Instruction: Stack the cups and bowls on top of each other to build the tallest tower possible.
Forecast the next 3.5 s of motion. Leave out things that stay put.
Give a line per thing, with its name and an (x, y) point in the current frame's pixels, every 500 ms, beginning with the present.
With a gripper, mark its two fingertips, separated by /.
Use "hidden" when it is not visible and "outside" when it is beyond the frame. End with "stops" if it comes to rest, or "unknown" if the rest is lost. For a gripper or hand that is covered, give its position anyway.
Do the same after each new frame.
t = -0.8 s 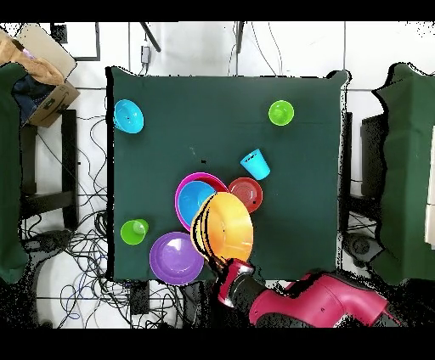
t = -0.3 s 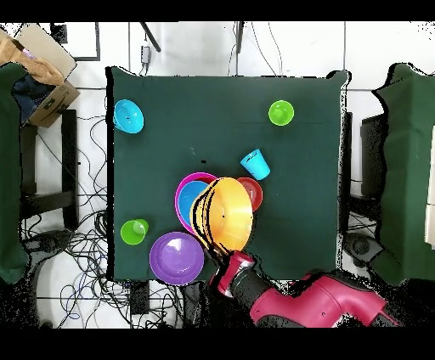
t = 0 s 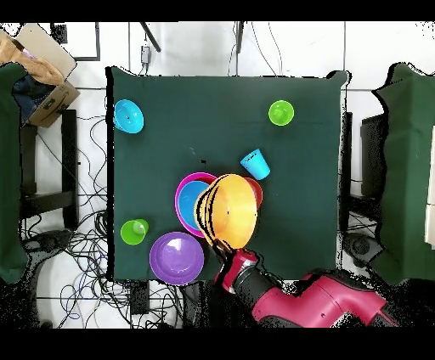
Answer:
large yellow bowl: (226, 213) (196, 221) (184, 228) (192, 226) (200, 216) (208, 202) (215, 192) (210, 192)
gripper: (215, 245)/(215, 245) (192, 254)/(192, 254) (173, 262)/(173, 262) (184, 262)/(184, 262) (190, 250)/(190, 250) (201, 236)/(201, 236) (216, 222)/(216, 222) (216, 223)/(216, 223)

